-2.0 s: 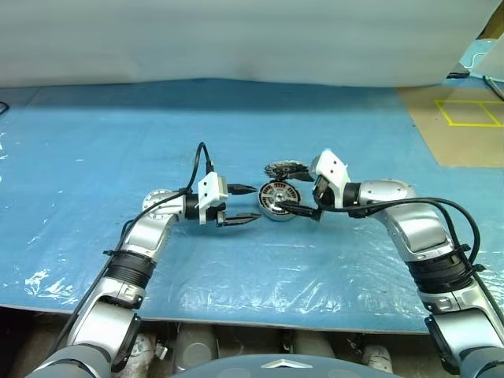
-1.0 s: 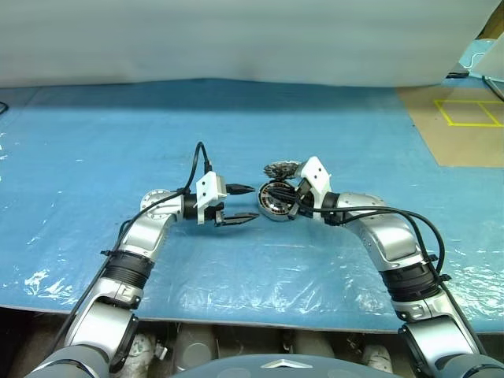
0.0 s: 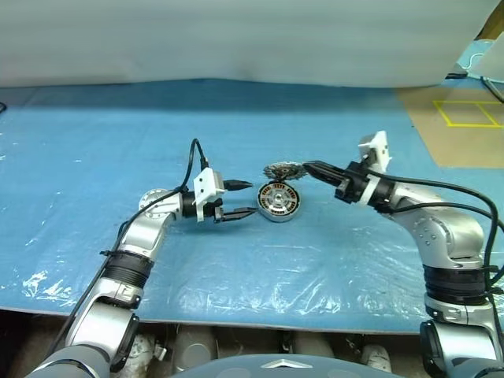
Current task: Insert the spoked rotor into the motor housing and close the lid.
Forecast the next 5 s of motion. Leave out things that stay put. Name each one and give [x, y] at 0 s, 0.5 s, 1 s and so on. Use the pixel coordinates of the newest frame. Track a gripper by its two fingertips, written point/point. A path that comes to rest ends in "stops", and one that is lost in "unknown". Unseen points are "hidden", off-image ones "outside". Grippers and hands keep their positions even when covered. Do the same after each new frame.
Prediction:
round gray motor lid: [286, 169] [281, 169] [283, 171] [283, 169] [283, 171] [283, 173] [280, 184] [278, 192] stops
left gripper: [254, 184]/[257, 209] [253, 168]/[259, 191] [238, 167]/[246, 189] [241, 165]/[250, 187] [245, 167]/[252, 191] [244, 173]/[251, 196] [244, 173]/[251, 196] [244, 173]/[251, 195] [246, 175]/[253, 198] stops
right gripper: [302, 165]/[306, 162] [289, 129]/[293, 127] [262, 165]/[265, 162] [255, 186]/[258, 183] [291, 145]/[295, 143] [279, 158]/[282, 155] [273, 177]/[278, 172] [273, 188]/[279, 180] [267, 201]/[281, 178] [271, 205]/[286, 180] [268, 202]/[280, 181]

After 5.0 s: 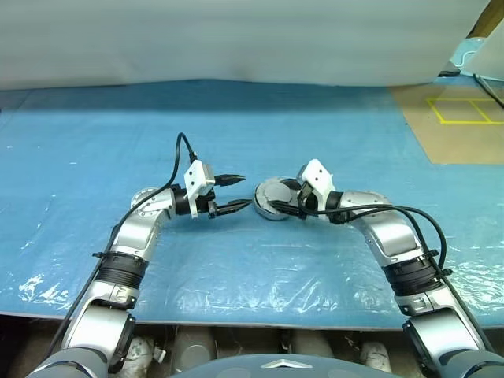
round silver motor housing: [275, 200] [272, 195] [269, 194] [271, 195] [274, 198] [275, 199] [276, 200] [276, 200] [277, 200] [279, 201] [285, 202]
round gray motor lid: [276, 195] [272, 190] [269, 189] [271, 191] [274, 194] [275, 195] [276, 196] [276, 196] [278, 196] [280, 197] [287, 198]
left gripper: [246, 178]/[253, 201] [249, 179]/[257, 201] [249, 179]/[257, 201] [250, 178]/[257, 200] [248, 179]/[257, 199] [255, 187]/[258, 194] [255, 186]/[256, 188] [254, 176]/[256, 178] [261, 180]/[263, 182] [265, 184]/[266, 186] [265, 186]/[266, 188]
right gripper: [268, 202]/[280, 181] [261, 195]/[276, 176] [259, 195]/[272, 176] [261, 197]/[274, 178] [264, 199]/[278, 181] [266, 200]/[279, 182] [266, 201]/[280, 183] [266, 202]/[280, 183] [266, 203]/[281, 183] [266, 207]/[284, 183] [283, 180]/[306, 165]

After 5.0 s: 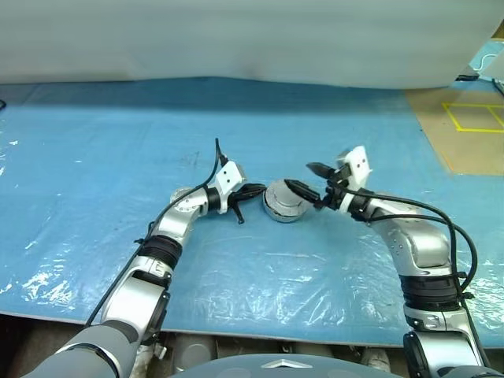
left gripper: [265, 186]/[266, 188] [258, 187]/[259, 189] [252, 192]/[252, 195] [253, 201]/[254, 203] [256, 195]/[257, 197] [261, 191]/[262, 194] [265, 191]/[266, 194] [268, 190]/[269, 193] [269, 192]/[270, 195] [269, 192]/[271, 195] [267, 187]/[269, 190]
right gripper: [283, 180]/[306, 165] [276, 193]/[298, 176] [271, 204]/[290, 183] [272, 203]/[287, 185] [269, 202]/[285, 185] [267, 202]/[282, 185] [268, 202]/[287, 183] [277, 178]/[301, 161] [307, 192]/[315, 195] [302, 198]/[307, 211] [294, 197]/[298, 210]

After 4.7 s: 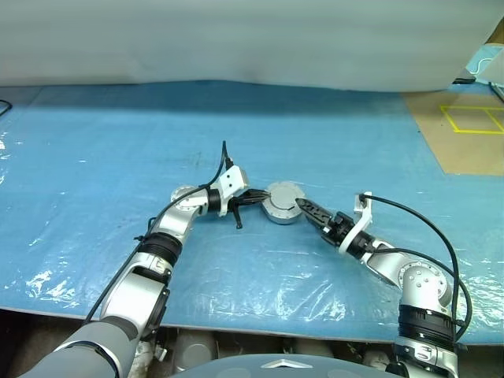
round silver motor housing: [283, 204] [281, 201] [278, 199] [284, 185] [289, 159] [280, 142] [275, 139] [274, 136] [264, 139] stops
round gray motor lid: [284, 200] [281, 197] [278, 195] [284, 181] [289, 155] [280, 137] [275, 135] [274, 132] [264, 135] stops
left gripper: [269, 192]/[271, 195] [266, 183]/[268, 186] [263, 174]/[264, 177] [242, 157]/[242, 160] [239, 149]/[238, 155] [251, 144]/[250, 157] [263, 140]/[261, 155] [262, 139]/[261, 155] [264, 133]/[260, 156] [266, 128]/[261, 153] [268, 127]/[261, 151]
right gripper: [295, 198]/[301, 212] [293, 196]/[297, 209] [290, 195]/[293, 206] [298, 180]/[300, 193] [305, 154]/[305, 169] [297, 137]/[297, 152] [293, 134]/[293, 150] [290, 133]/[291, 149] [280, 136]/[281, 151] stops

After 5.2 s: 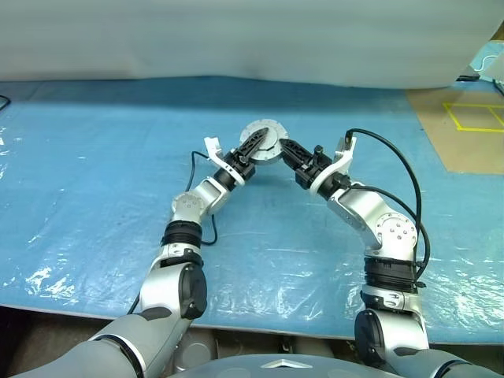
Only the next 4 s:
round silver motor housing: [264, 143] [225, 146] [186, 149] [167, 151] [163, 153] [158, 154] stops
round gray motor lid: [264, 139] [225, 142] [186, 145] [167, 148] [162, 149] [157, 151] stops
left gripper: [269, 128]/[261, 152] [229, 131]/[224, 151] [188, 135]/[186, 151] [183, 137]/[184, 156] [204, 145]/[214, 164] [226, 154]/[244, 171] [222, 145]/[244, 160] [219, 138]/[242, 151] [222, 134]/[245, 147]
right gripper: [280, 139]/[281, 154] [278, 138]/[280, 151] [277, 137]/[280, 148] [278, 142]/[284, 148] [285, 150]/[300, 149] [293, 158]/[315, 150] [291, 157]/[316, 147] [290, 154]/[315, 145] [292, 153]/[317, 143]

